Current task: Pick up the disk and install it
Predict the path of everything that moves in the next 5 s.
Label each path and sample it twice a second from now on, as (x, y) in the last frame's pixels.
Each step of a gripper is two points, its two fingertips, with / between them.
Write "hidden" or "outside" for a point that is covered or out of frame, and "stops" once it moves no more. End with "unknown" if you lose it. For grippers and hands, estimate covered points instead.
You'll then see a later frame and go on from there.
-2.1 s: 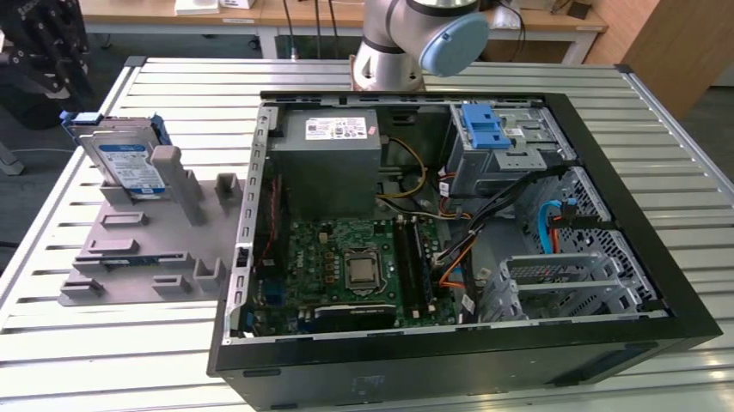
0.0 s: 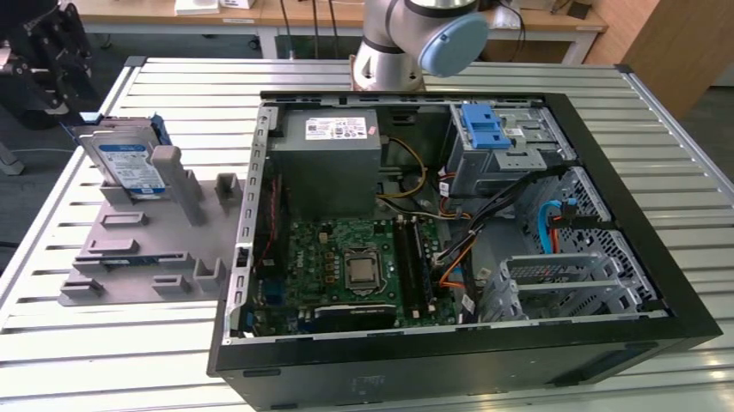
gripper: (93, 104)/(79, 128) (96, 108)/(82, 133) (96, 110)/(83, 135) (97, 109)/(83, 134) (96, 113)/(83, 138) (99, 119)/(86, 143) (102, 123)/(90, 148) (103, 124)/(90, 149) (106, 129)/(93, 153) (107, 132)/(95, 156) (107, 136)/(97, 156)

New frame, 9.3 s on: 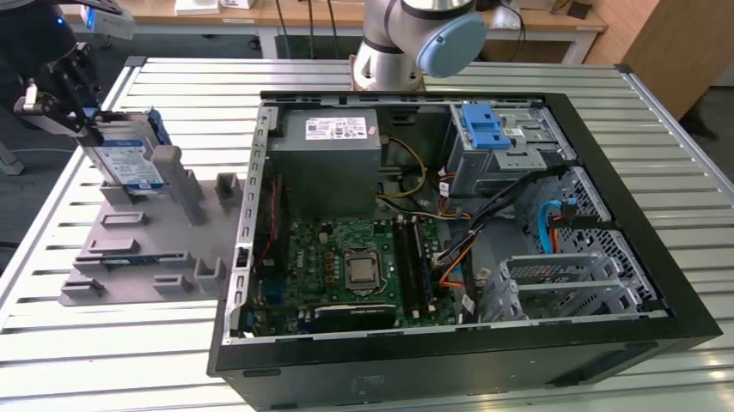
hard disk in blue caddy: (122, 152) (122, 152) (121, 151) (118, 147) (116, 144) (114, 140) (112, 136) (110, 132) (108, 127) (106, 123) (104, 119)
gripper: (103, 133)/(96, 147) (103, 133)/(96, 147) (103, 133)/(96, 147) (102, 131)/(95, 145) (99, 126)/(91, 141) (95, 121)/(87, 135) (91, 114)/(83, 128) (88, 109)/(80, 123) (85, 105)/(76, 119) (82, 101)/(73, 115) (80, 97)/(71, 111)

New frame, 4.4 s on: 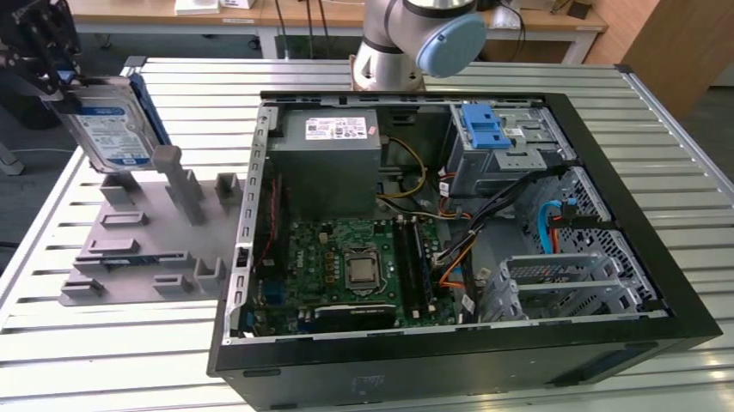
hard disk in blue caddy: (107, 124) (104, 120) (102, 116) (100, 112) (97, 108) (95, 103) (93, 99) (91, 95) (89, 89) (86, 83) (83, 77)
gripper: (82, 101)/(74, 115) (80, 98)/(72, 112) (77, 93)/(68, 107) (74, 88)/(65, 102) (71, 83)/(61, 97) (68, 78)/(58, 92) (65, 74)/(55, 88) (62, 69)/(52, 83) (58, 63)/(48, 77) (54, 57)/(43, 71) (49, 50)/(38, 64)

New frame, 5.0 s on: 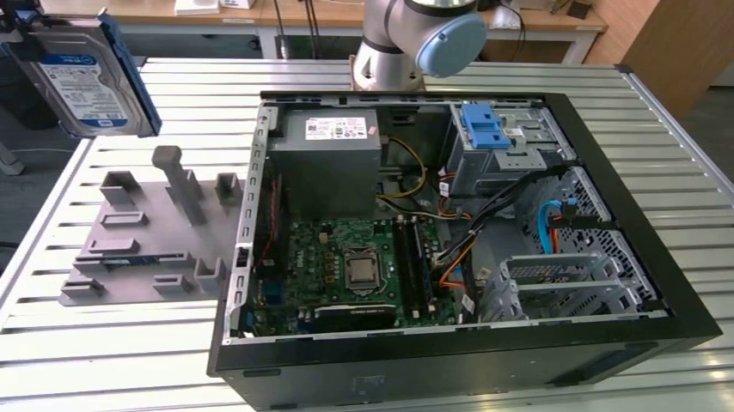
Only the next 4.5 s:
hard disk in blue caddy: (83, 77) (80, 70) (77, 64) (74, 58) (71, 52) (68, 45) stops
gripper: (49, 50)/(38, 64) (45, 43)/(33, 57) (40, 36)/(29, 49) (36, 29)/(24, 42) (31, 21)/(18, 34) (25, 13)/(12, 26) stops

